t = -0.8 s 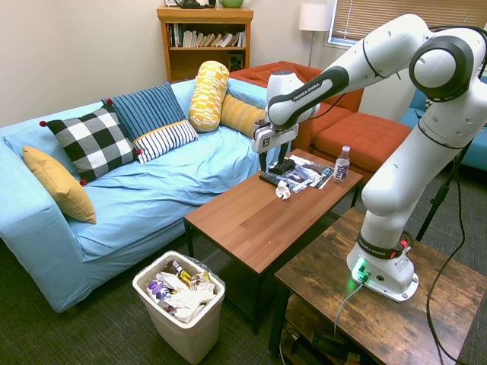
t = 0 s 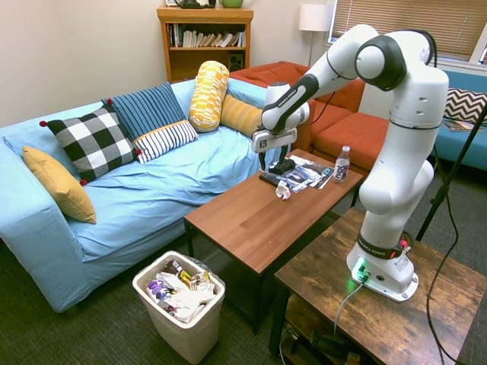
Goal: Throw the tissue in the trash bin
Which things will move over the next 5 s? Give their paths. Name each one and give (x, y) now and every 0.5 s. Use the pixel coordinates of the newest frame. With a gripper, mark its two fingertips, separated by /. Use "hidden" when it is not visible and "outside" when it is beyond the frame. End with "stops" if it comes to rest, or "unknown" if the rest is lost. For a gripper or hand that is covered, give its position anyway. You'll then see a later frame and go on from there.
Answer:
crumpled white tissue: (283, 190) (283, 190) (283, 190) (283, 190) (282, 190) (269, 187) (235, 190) (199, 218) (183, 257) (183, 267) (180, 264)
robot gripper: (263, 170)/(280, 164) (271, 181)/(287, 176) (277, 191)/(294, 187) (279, 195)/(293, 192) (280, 195)/(288, 193) (273, 192)/(276, 190) (240, 194)/(244, 191) (205, 222)/(209, 218) (187, 260)/(192, 256) (188, 268)/(193, 263) (184, 266)/(189, 262)

